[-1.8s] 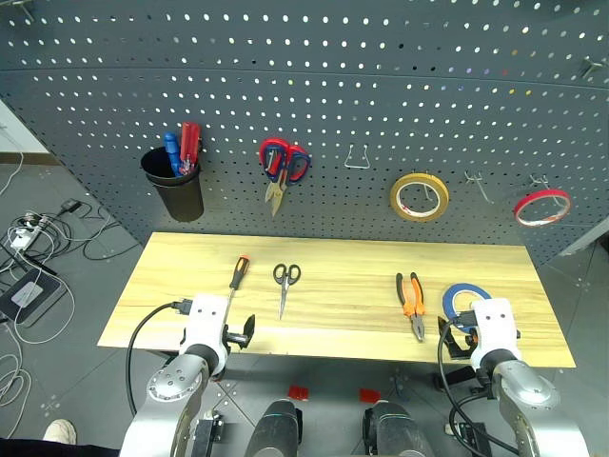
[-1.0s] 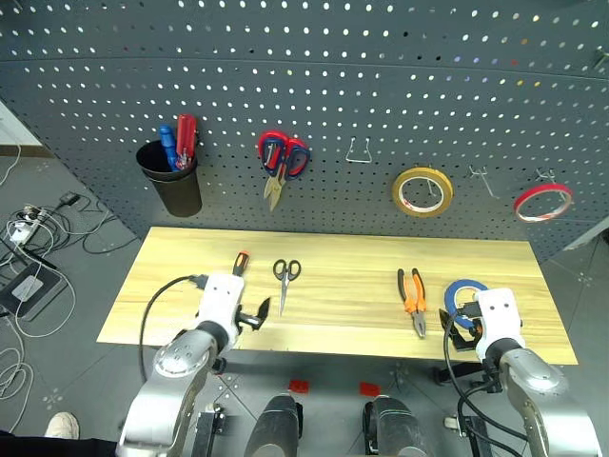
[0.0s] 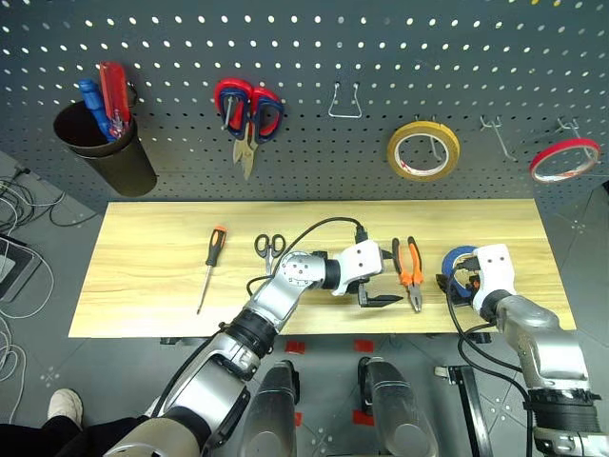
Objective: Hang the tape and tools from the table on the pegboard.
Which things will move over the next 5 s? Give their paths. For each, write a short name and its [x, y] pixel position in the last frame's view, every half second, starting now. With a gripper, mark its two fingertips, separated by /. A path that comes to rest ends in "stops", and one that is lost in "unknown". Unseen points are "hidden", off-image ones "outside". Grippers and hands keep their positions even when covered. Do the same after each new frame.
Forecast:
blue tape roll: [468, 272] [475, 272] [481, 272] [489, 255] [494, 214] [481, 188] [464, 186] [465, 180] [471, 170] [480, 165] [483, 163]
orange-handled pliers: [410, 272] [410, 272] [410, 272] [410, 277] [409, 287] [407, 292] [406, 293] [405, 289] [405, 282] [409, 278] [406, 270]
small black-handled scissors: [269, 258] [269, 258] [269, 258] [272, 263] [276, 273] [274, 278] [275, 280] [274, 276] [271, 269] [272, 265] [272, 263]
black and orange screwdriver: [212, 261] [212, 261] [212, 261] [215, 265] [222, 275] [224, 281] [223, 283] [221, 280] [218, 272] [217, 269] [216, 267]
left gripper: [399, 256]/[404, 298] [406, 249]/[412, 292] [412, 242]/[417, 286] [403, 234]/[415, 277] [384, 223]/[408, 265] [403, 209]/[428, 254] [387, 230]/[409, 274] [356, 268]/[372, 311] [340, 281]/[356, 324] [338, 281]/[354, 324] [332, 270]/[351, 312]
right gripper: [436, 275]/[487, 272] [443, 275]/[480, 273] [454, 277]/[474, 276] [460, 262]/[469, 260] [457, 226]/[467, 220] [448, 207]/[465, 198] [431, 237]/[476, 225] [411, 273]/[461, 266] [397, 285]/[442, 282] [398, 278]/[430, 276] [393, 268]/[418, 264]

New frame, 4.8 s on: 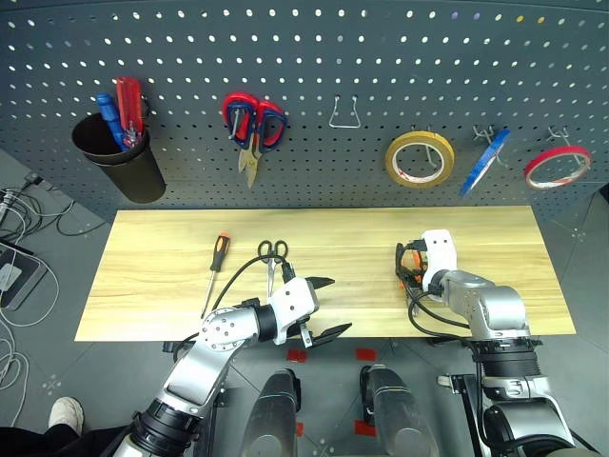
blue tape roll: [485, 163] [481, 164] [477, 172] [485, 192] [477, 190] [477, 192] [480, 193] [482, 192] [483, 190] [485, 179] [500, 156]
orange-handled pliers: [411, 276] [399, 260] [373, 214] [351, 105] [383, 79] [377, 95] [376, 98] [370, 116] [366, 138] [361, 121] [362, 89]
small black-handled scissors: [272, 263] [272, 264] hidden [287, 276] [284, 277] [285, 278] [285, 278] [285, 278] [284, 277] [280, 270] [274, 254]
left gripper: [336, 281]/[352, 324] [326, 254]/[349, 294] [306, 221]/[340, 256] [274, 171]/[324, 197] [295, 155]/[346, 175] [302, 162]/[347, 184] [304, 165]/[347, 188] [303, 168]/[346, 190] [292, 182]/[339, 203] [252, 236]/[309, 245] [225, 266]/[282, 269]
right gripper: [399, 274]/[423, 272] [384, 258]/[411, 251] [356, 213]/[388, 199] [330, 114]/[374, 91] [359, 88]/[408, 67] [354, 101]/[401, 83] [353, 104]/[399, 86] [349, 119]/[393, 101] [347, 156]/[391, 134] [348, 257]/[375, 222] [338, 301]/[353, 257]

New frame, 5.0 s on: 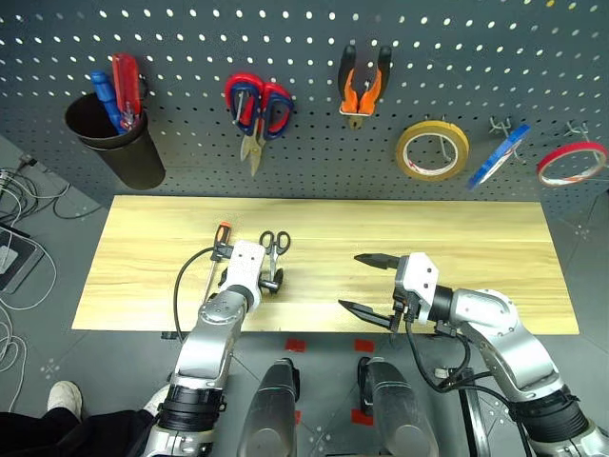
blue tape roll: [500, 156] [507, 152] [507, 152] [505, 158] [496, 169] [486, 185] [481, 191] [480, 192] [479, 192] [477, 192] [490, 176]
orange-handled pliers: [362, 89] [368, 81] [368, 80] [368, 88] [367, 103] [366, 126] [365, 135] [364, 137] [364, 137] [363, 136] [366, 112]
small black-handled scissors: [274, 254] [276, 250] [274, 249] [279, 234] [281, 212] [277, 167] [268, 170] [269, 177] [273, 166] [276, 163] [270, 142]
black and orange screwdriver: [216, 257] [218, 251] [218, 251] [221, 255] [225, 262] hidden hidden hidden hidden [230, 278] [226, 266]
left gripper: [225, 266]/[282, 269] [231, 261]/[289, 265] [264, 257]/[271, 259] [268, 244]/[274, 246] [267, 226]/[274, 228] [264, 182]/[270, 185] [256, 185]/[262, 188] [258, 193]/[265, 196] [249, 199]/[274, 210] [185, 248]/[242, 249] [166, 258]/[227, 258]
right gripper: [338, 301]/[353, 257] [337, 294]/[354, 252] [335, 290]/[354, 248] [347, 268]/[369, 227] [357, 242]/[384, 203] [361, 219]/[393, 178] [359, 221]/[392, 181] [359, 223]/[392, 185] [361, 229]/[392, 187] [333, 250]/[361, 211] [304, 256]/[328, 217]

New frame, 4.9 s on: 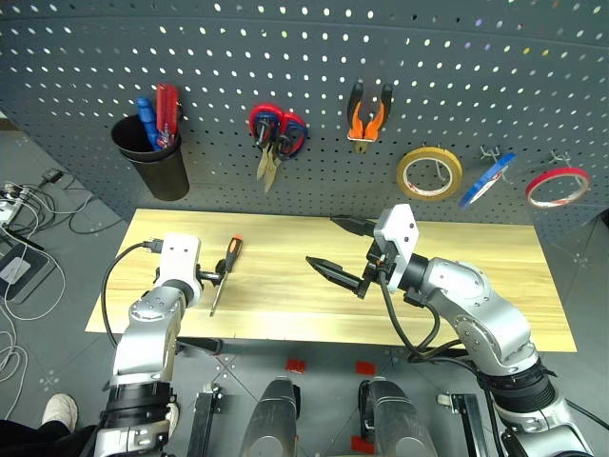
blue tape roll: [487, 180] [500, 159] [505, 151] [509, 151] [499, 170] [491, 183] [488, 186] [485, 186] [484, 187] [484, 187] hidden
orange-handled pliers: [366, 118] [366, 89] [365, 78] [368, 77] [370, 102] [370, 121] [369, 125] stops
small black-handled scissors: [273, 148] [259, 119] [254, 110] [255, 113] [268, 134] [274, 149] stops
black and orange screwdriver: [227, 268] [218, 256] [216, 252] [221, 247] [219, 200] [177, 93] [157, 61] [146, 70] hidden hidden hidden
left gripper: [163, 260]/[225, 260] [178, 250]/[237, 252] [205, 242]/[226, 244] [217, 237]/[228, 240] [213, 192]/[225, 196] [168, 89]/[185, 93] [147, 59]/[167, 63] [136, 68]/[155, 70] [118, 73]/[165, 83] [103, 76]/[176, 94] [147, 62]/[225, 88]
right gripper: [305, 257]/[329, 218] [297, 252]/[321, 214] [300, 261]/[323, 224] [311, 248]/[336, 213] [321, 226]/[352, 192] [323, 185]/[360, 153] [321, 168]/[360, 137] [319, 166]/[359, 136] [319, 169]/[358, 139] [320, 173]/[359, 142] [353, 180]/[392, 150]

